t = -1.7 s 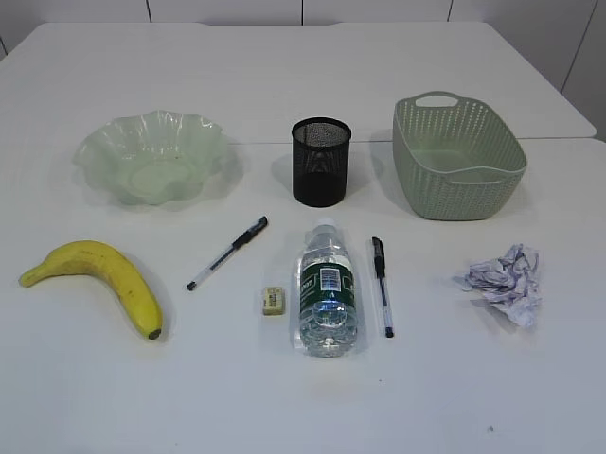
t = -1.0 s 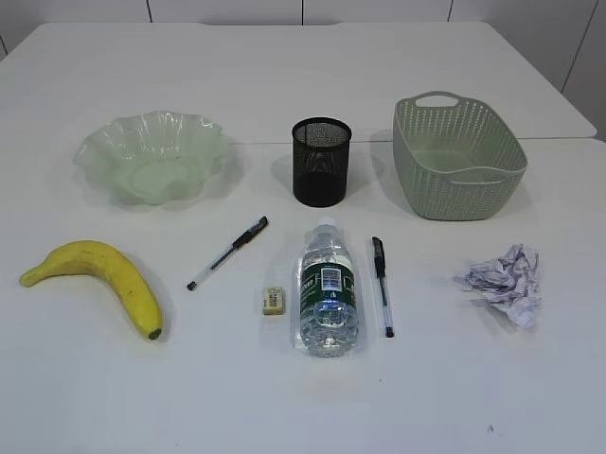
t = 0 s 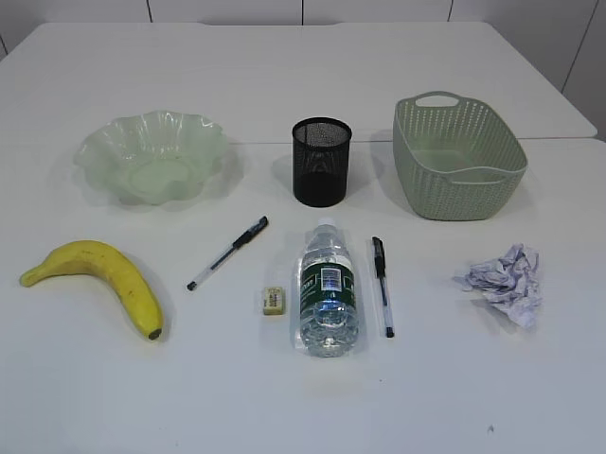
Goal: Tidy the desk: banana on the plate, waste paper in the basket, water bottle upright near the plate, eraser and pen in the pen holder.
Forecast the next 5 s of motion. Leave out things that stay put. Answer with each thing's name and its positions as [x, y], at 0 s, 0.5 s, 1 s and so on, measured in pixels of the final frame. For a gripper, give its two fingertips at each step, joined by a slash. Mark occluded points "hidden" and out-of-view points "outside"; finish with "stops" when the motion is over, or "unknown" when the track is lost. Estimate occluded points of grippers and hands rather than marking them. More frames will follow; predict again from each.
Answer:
robot's left gripper: outside outside outside outside outside outside [55, 209]/[94, 187] [89, 272]/[124, 243] [85, 279]/[117, 249] [95, 286]/[126, 257] [102, 291]/[130, 264]

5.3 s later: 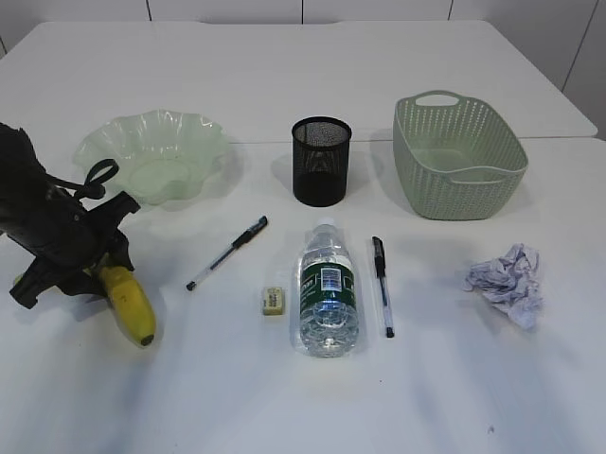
yellow banana: [98, 281] [105, 186] [126, 96] [140, 106] [148, 119] [160, 135] [163, 141] stops
robot's left gripper: [108, 287]/[127, 269] [112, 188]/[126, 168] [129, 87]/[140, 67] [146, 100]/[155, 82] [151, 113]/[160, 95] [152, 114]/[162, 91] [137, 70]/[152, 47] [87, 60]/[117, 51] [63, 106]/[90, 105] [9, 144]/[36, 145] outside
robot's right gripper: outside outside outside outside outside outside outside outside outside outside [566, 258]/outside

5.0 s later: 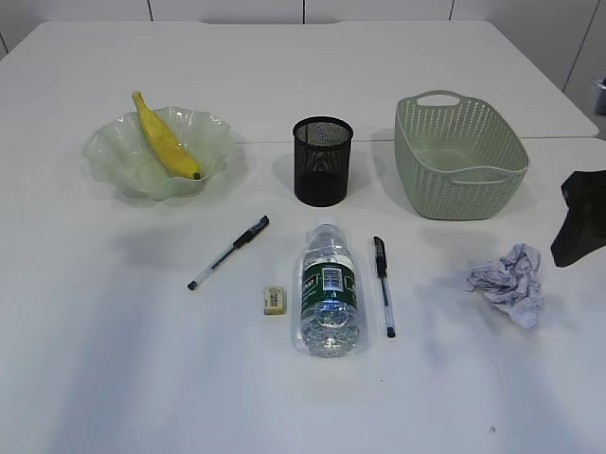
crumpled paper: [507, 283] [507, 283] [507, 283] [511, 283] [519, 294] [515, 279] [500, 179] [466, 114] [447, 166] stops
robot's right gripper: [563, 259]/outside [500, 244]/[548, 239] [491, 261]/[535, 252] [481, 277]/[530, 267] [489, 284]/[520, 277] [504, 282]/[509, 281] [493, 154]/[498, 153] [460, 83]/[465, 83] [438, 99]/[473, 98] [452, 89]/[494, 92] [444, 113]/[487, 114]

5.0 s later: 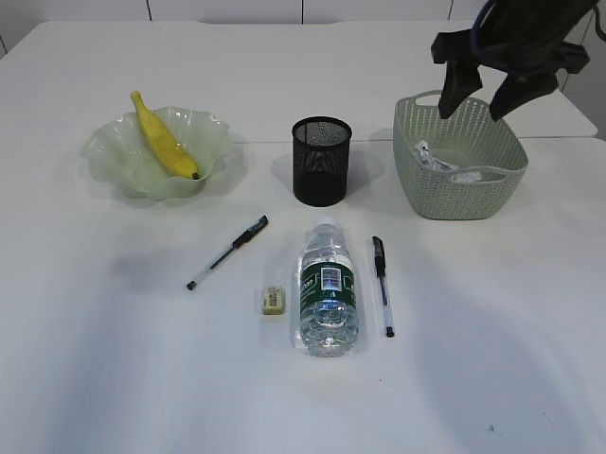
water bottle with green label: [328, 290] [328, 290] [328, 290] [328, 290] [328, 290] [328, 290] [329, 290] [332, 290] [332, 289] [334, 287] [339, 243]
robot's right gripper: [444, 113]/[487, 114] [374, 124]/[417, 123] [330, 139]/[374, 141] [305, 213]/[351, 216] [304, 245]/[350, 247] [301, 244]/[346, 247] [296, 243]/[340, 246] [302, 251]/[347, 252] [307, 256]/[344, 258] [311, 254]/[339, 255] [312, 214]/[339, 212]

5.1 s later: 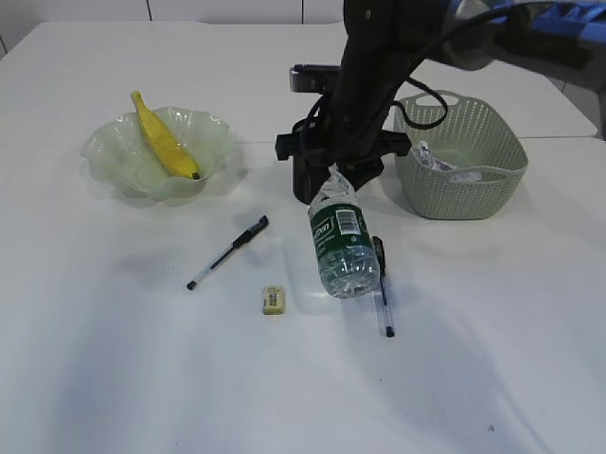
water bottle with green label: [341, 233] [416, 270] [478, 244] [389, 158] [285, 69] [274, 51] [278, 47] [282, 43] [285, 41] [288, 38] [275, 44]
robot's left gripper: outside outside outside outside outside outside outside outside [45, 90]/[73, 92] [143, 52]/[175, 67] [156, 24]/[187, 42]
robot's right gripper: [311, 199]/[338, 197] [364, 227]/[394, 221] [425, 194]/[459, 185] [340, 105]/[369, 93] outside outside outside outside outside outside outside

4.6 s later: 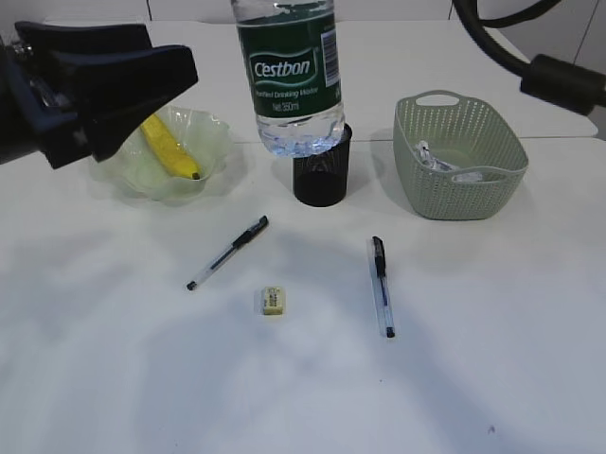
water bottle with green label: [288, 38] [272, 45] [251, 61] [245, 64] [241, 67] [245, 71] [247, 71] [246, 71] [226, 76] [145, 67] [63, 58]
robot's left gripper: [146, 39]/[181, 57] [164, 32]/[191, 51] [176, 40]/[192, 53] [191, 71]/[203, 87] [249, 70]/[262, 81] [265, 26]/[281, 30] [270, 43]/[284, 49] [270, 47]/[283, 52] [259, 69]/[277, 82] [158, 37]/[178, 42] [54, 28]/[76, 29]
robot's right gripper: outside outside outside outside outside outside outside outside outside [219, 64]/[252, 44] [431, 171]/[475, 146]

